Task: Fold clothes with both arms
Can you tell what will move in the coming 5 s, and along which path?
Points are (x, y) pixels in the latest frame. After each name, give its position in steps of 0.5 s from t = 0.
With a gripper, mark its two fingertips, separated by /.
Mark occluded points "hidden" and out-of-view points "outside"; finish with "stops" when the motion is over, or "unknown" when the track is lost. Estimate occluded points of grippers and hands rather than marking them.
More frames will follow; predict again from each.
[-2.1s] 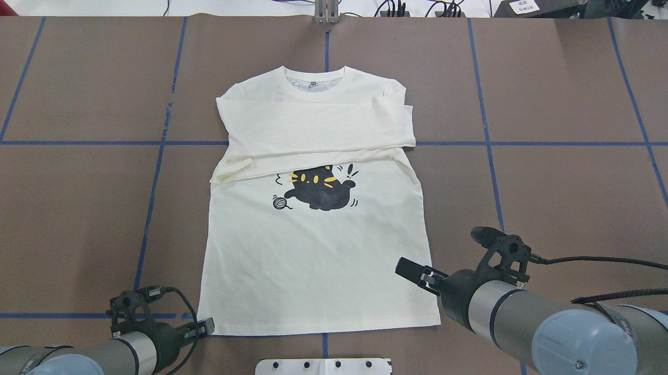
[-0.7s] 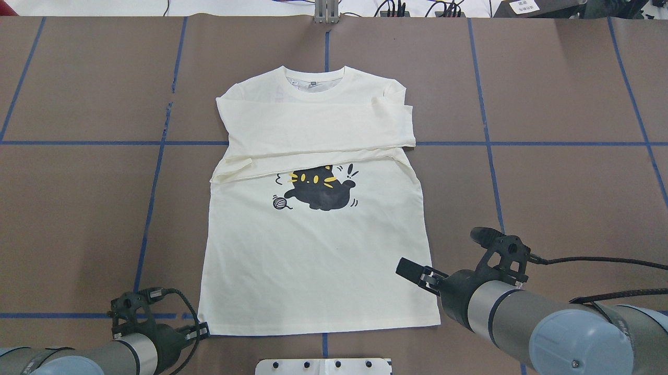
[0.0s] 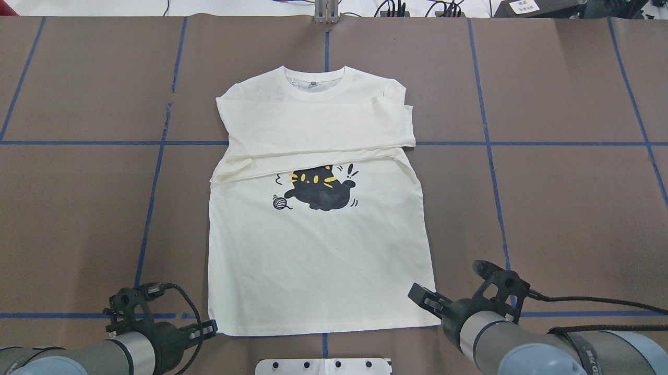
white cat-print shirt: (319, 206) (320, 206) (320, 206) (320, 206) (320, 206) (321, 208) (321, 226) (314, 251) (311, 226) (312, 203) (311, 200)
robot's left gripper: (214, 324)/(215, 324) (218, 324)/(218, 324) (220, 324)/(221, 324) (220, 324)/(221, 324) (220, 324)/(221, 324) (220, 325)/(220, 324) (211, 345)/(212, 344) outside (178, 282)/(179, 281) (193, 195)/(194, 195) (204, 162)/(205, 162)
robot's right gripper: (416, 288)/(452, 307) (420, 303)/(457, 321) (426, 311)/(448, 322) (428, 315)/(447, 323) (430, 316)/(444, 322) (434, 314)/(435, 315) (449, 317)/(449, 317) (473, 318)/(473, 318) (446, 249)/(447, 250) (424, 168)/(425, 168) (406, 135)/(407, 135)

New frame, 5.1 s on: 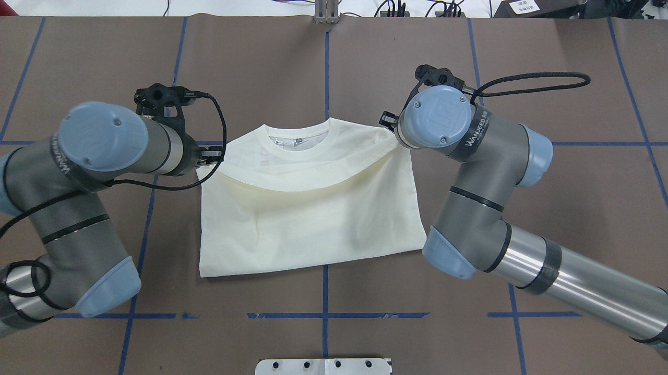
white cat-print shirt: (311, 200) (307, 195) (303, 189) (300, 185) stops
robot's left gripper: (205, 161)/(206, 161) (206, 158)/(206, 158) (196, 141)/(196, 141) (192, 137)/(193, 137) (189, 137)/(189, 137) (191, 138)/(191, 138) (188, 138)/(207, 138) (167, 165)/(206, 166) (180, 218)/(207, 215) (191, 233)/(205, 232) (192, 239)/(207, 238)
robot's right gripper: (405, 134)/(405, 134) (397, 132)/(397, 133) (394, 123)/(395, 124) (398, 123)/(398, 124) (400, 125)/(400, 125) (400, 126)/(401, 127) (387, 123)/(410, 132) (382, 118)/(418, 129) stops

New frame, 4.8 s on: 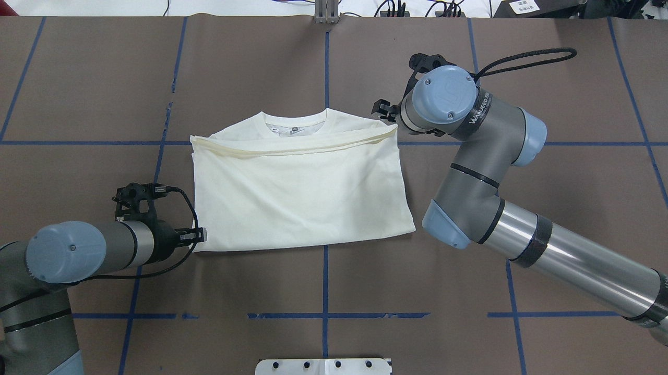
white cat-print shirt: (300, 184) (300, 184) (300, 184) (300, 184) (300, 184) (299, 183) (292, 175) (259, 153) (250, 139) (249, 133) (249, 133)
robot's left gripper: (191, 237)/(206, 235) (193, 242)/(207, 241) (191, 243)/(206, 242) (190, 245)/(205, 244) (192, 249)/(206, 248) (198, 249)/(198, 249) (165, 194)/(166, 194) (154, 103)/(154, 103) (184, 59)/(185, 59) (173, 44)/(190, 49) (150, 46)/(184, 58)
robot's right gripper: (384, 118)/(421, 129) (385, 118)/(421, 130) (385, 118)/(421, 130) (385, 118)/(422, 130) (385, 118)/(422, 130) (384, 118)/(421, 130) (384, 118)/(420, 129) (383, 117)/(419, 128) (380, 115)/(417, 127) (373, 115)/(410, 127) (335, 117)/(370, 130)

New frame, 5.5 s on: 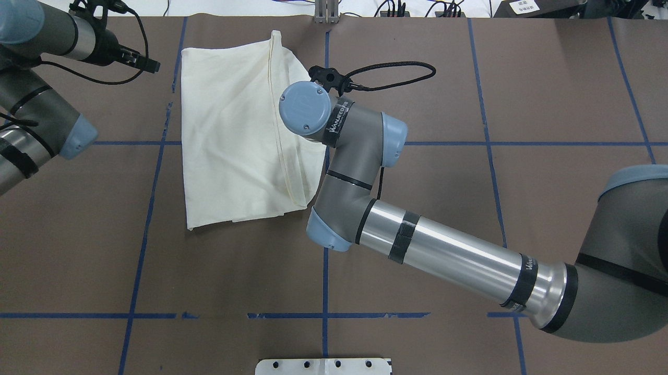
white cat-print shirt: (249, 133) (249, 133) (249, 133) (249, 133) (250, 133) (283, 152) (308, 172) (314, 178) stops
robot's left gripper: (126, 53)/(158, 67) (121, 57)/(152, 71) (120, 58)/(152, 73) (120, 58)/(151, 73) (120, 58)/(151, 73) (121, 57)/(153, 72) (121, 58)/(152, 72) (118, 72)/(150, 83) (100, 109)/(132, 112) (97, 124)/(129, 126) (98, 126)/(130, 127)
robot's right gripper: (308, 125)/(337, 136) (303, 140)/(328, 149) (303, 148)/(325, 155) (307, 150)/(322, 156) (318, 153)/(318, 153) (357, 173)/(357, 173) (382, 205)/(382, 205) (371, 207)/(392, 212) (351, 220)/(392, 225) (345, 250)/(373, 244) (351, 263)/(366, 256)

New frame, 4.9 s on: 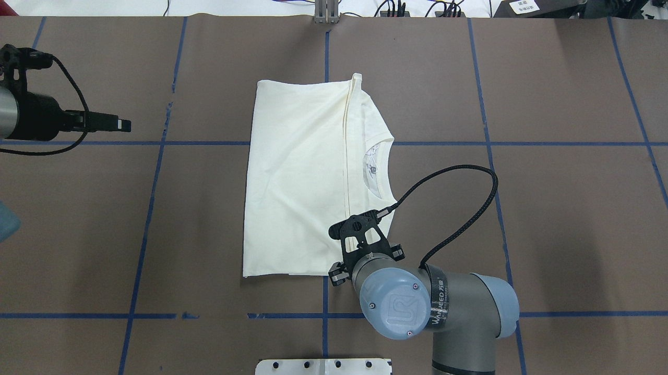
white cat-print shirt: (314, 178) (314, 178) (314, 178) (314, 178) (324, 182) (329, 187) stops
robot's left gripper: (98, 126)/(130, 127) (99, 126)/(131, 127) (99, 126)/(131, 127) (99, 126)/(131, 127) (99, 126)/(131, 127) (99, 126)/(131, 127) (109, 134)/(141, 133) (148, 176)/(179, 166) (204, 235)/(236, 219) (250, 272)/(275, 252) (261, 280)/(285, 260)
robot's right gripper: (349, 262)/(368, 254) (353, 268)/(369, 260) (360, 265)/(365, 262) (364, 259)/(365, 259) (400, 262)/(400, 262) (389, 271)/(408, 269) (365, 245)/(406, 244) (383, 209)/(422, 218) (397, 193)/(434, 204) stops

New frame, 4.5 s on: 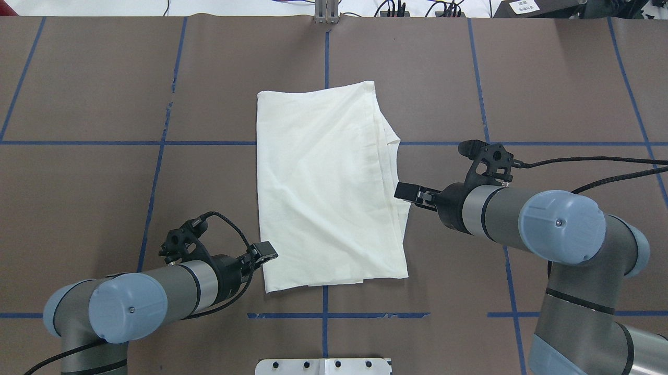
robot's left gripper: (251, 273)/(275, 252) (261, 280)/(286, 260) (264, 287)/(288, 267) (264, 291)/(289, 272) (266, 291)/(290, 272) (274, 282)/(288, 271) (280, 276)/(281, 275) (283, 271)/(284, 270) stops
robot's right gripper: (397, 192)/(435, 204) (397, 192)/(435, 204) (398, 192)/(435, 204) (398, 191)/(435, 204) (397, 192)/(434, 204) (396, 191)/(433, 203) (395, 191)/(431, 206) (389, 205)/(421, 225) (383, 230)/(411, 246) (382, 235)/(410, 251) (379, 232)/(405, 246)

